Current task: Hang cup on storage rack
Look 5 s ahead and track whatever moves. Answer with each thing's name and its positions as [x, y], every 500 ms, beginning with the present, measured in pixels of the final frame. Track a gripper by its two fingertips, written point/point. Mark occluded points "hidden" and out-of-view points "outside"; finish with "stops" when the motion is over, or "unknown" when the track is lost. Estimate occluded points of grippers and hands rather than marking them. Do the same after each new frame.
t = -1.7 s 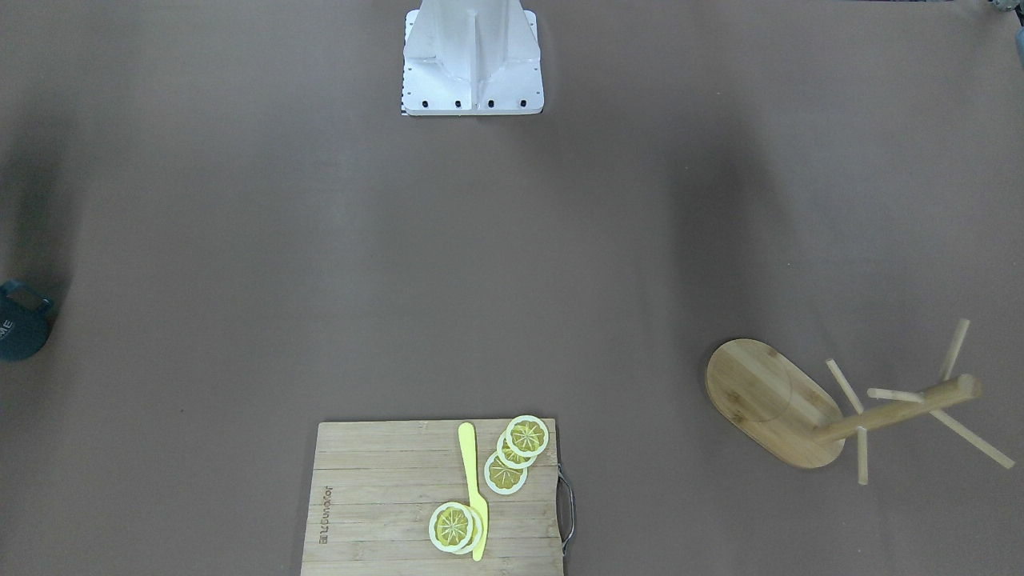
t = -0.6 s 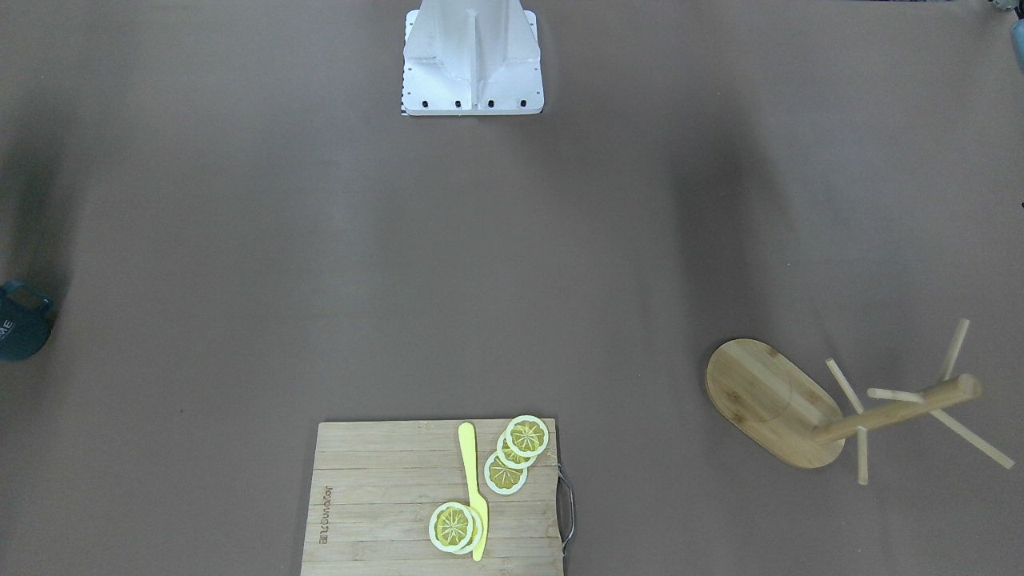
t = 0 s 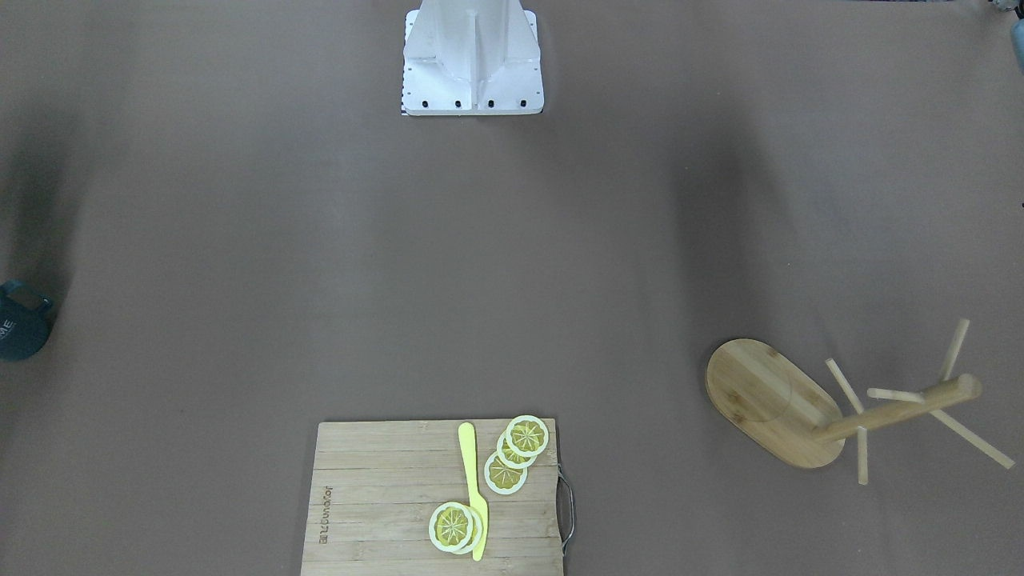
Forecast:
dark teal mug: [14, 325] [14, 325] [14, 325] [14, 325] [19, 331] [95, 318] [241, 283] [386, 247] [415, 243] [441, 239] [467, 236]
robot's left gripper: outside outside outside outside outside outside [1017, 239]/[960, 227] [892, 247]/[840, 230] [733, 243]/[684, 212] [622, 238]/[571, 199] [571, 223]/[527, 185]
robot's right gripper: outside outside outside outside outside [7, 340]/[4, 341] [191, 298]/[188, 299] [359, 244]/[356, 244] [420, 225]/[418, 225] [444, 231]/[441, 231] [469, 222]/[432, 226]

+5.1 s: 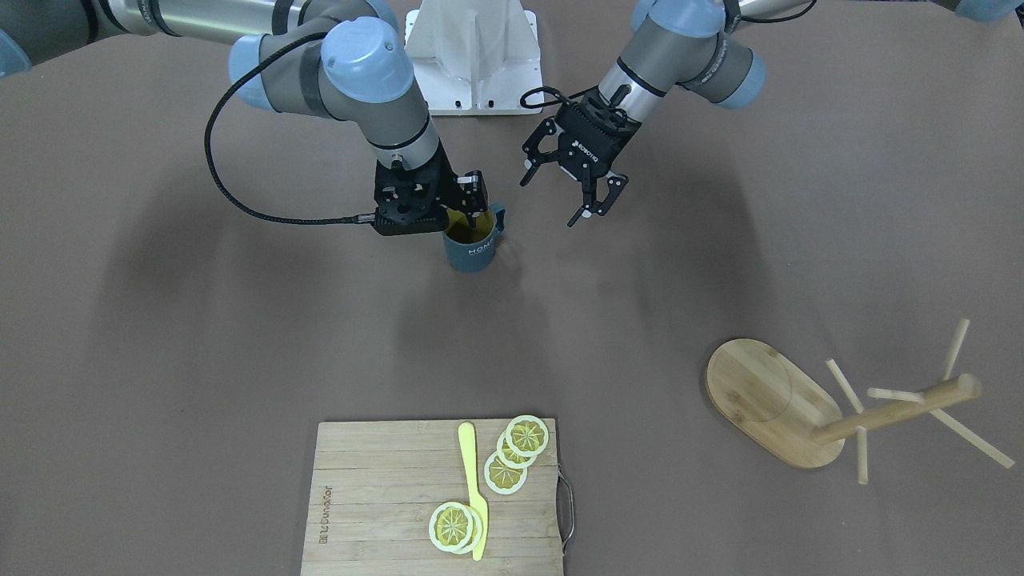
dark teal mug: [470, 235] [470, 235] [470, 235] [470, 235] [470, 235] [485, 239] [515, 246] [545, 253] [617, 288] [724, 346] [767, 364]
robot's left gripper: [568, 223]/[525, 185] [541, 219]/[502, 184] [530, 229]/[492, 194] [530, 235]/[493, 202] [521, 235]/[489, 206] [511, 237]/[484, 212] [485, 221]/[476, 212] [507, 220]/[498, 212] [610, 262]/[603, 255] [710, 314]/[710, 311] [769, 335]/[778, 335]
robot's right gripper: [470, 221]/[429, 226] [423, 243]/[364, 248] [384, 258]/[324, 264] [381, 260]/[321, 266] [369, 261]/[310, 267] [340, 258]/[280, 263] [334, 260]/[274, 264] [307, 267]/[246, 269] [160, 276]/[96, 276] [85, 274]/[17, 277] [82, 278]/[14, 281]

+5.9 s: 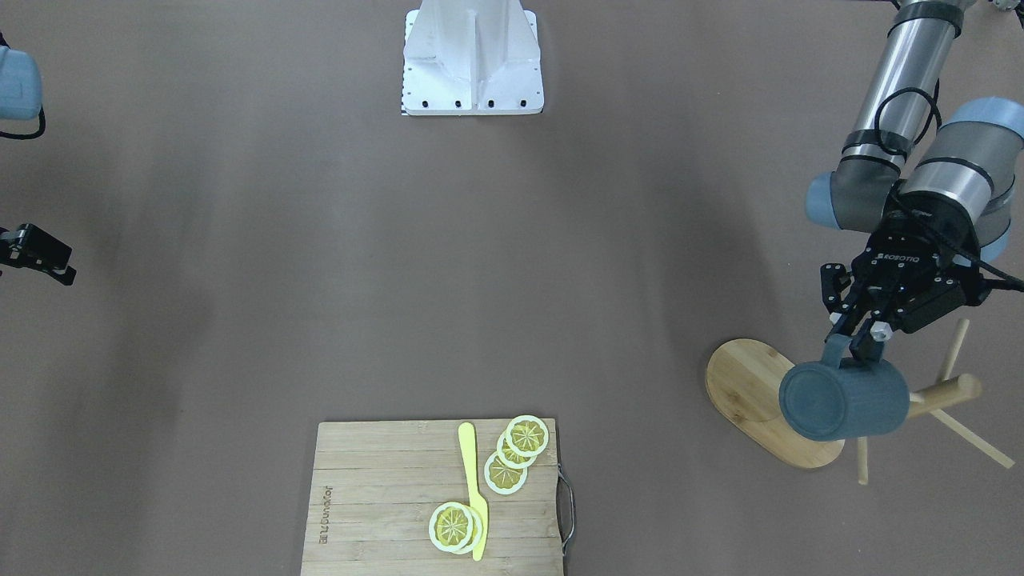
dark teal mug: [845, 397] [857, 397] [864, 396] stops
robot's left gripper: [830, 350]/[848, 355] [843, 352]/[862, 357] [855, 352]/[874, 357] [855, 352]/[872, 357] [849, 348]/[876, 355] [829, 298]/[900, 314] [861, 235]/[915, 224] [910, 236]/[917, 215] [1006, 257]/[964, 246] outside/[990, 247] outside/[996, 213]
robot's right gripper: [82, 281]/[15, 283] [82, 282]/[15, 283] [83, 282]/[15, 283] [83, 282]/[16, 284] [83, 282]/[16, 284] [84, 287]/[17, 288] [82, 288]/[15, 290] [59, 291]/outside [0, 299]/outside outside outside

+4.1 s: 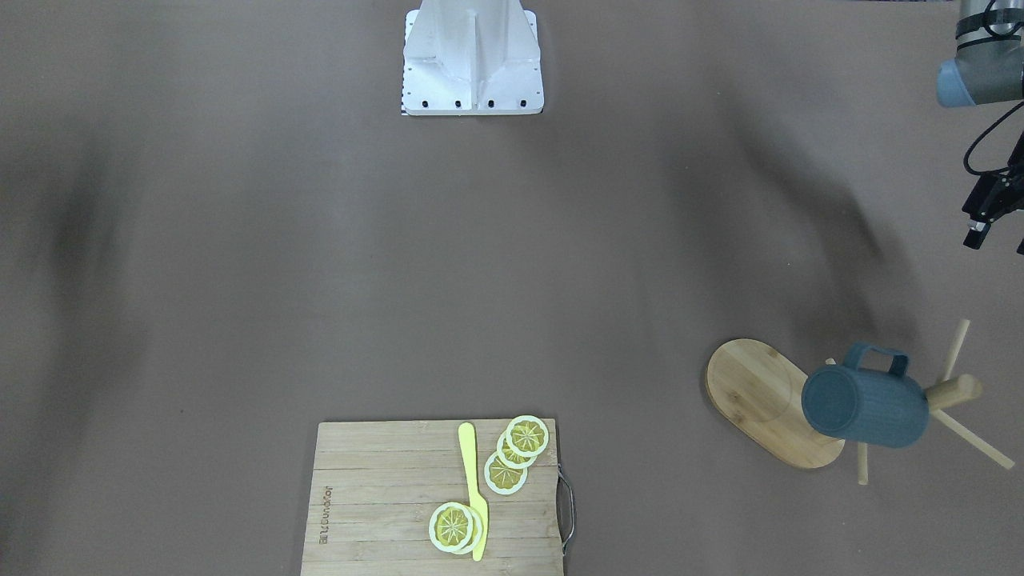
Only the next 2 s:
robot's left gripper: [1020, 258]/[971, 249] outside/[990, 243] outside/[995, 205] outside/[988, 168] outside/[986, 168]

